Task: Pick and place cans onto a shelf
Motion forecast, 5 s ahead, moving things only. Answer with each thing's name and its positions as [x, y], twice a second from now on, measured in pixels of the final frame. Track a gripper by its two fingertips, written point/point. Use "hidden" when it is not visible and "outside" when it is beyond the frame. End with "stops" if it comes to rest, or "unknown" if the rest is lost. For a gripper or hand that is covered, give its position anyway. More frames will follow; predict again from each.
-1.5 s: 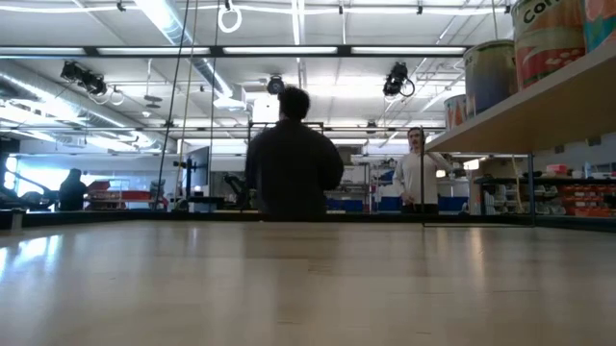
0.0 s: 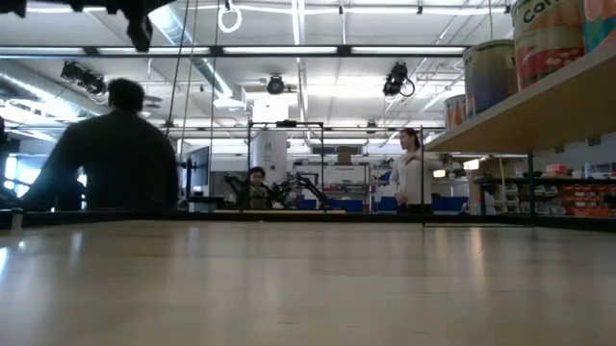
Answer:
robot's left gripper: outside [170, 7]/[169, 6] [138, 11]/[138, 10] [128, 44]/[127, 43] [128, 48]/[127, 47] [125, 54]/[124, 53] [130, 65]/[130, 64] stops

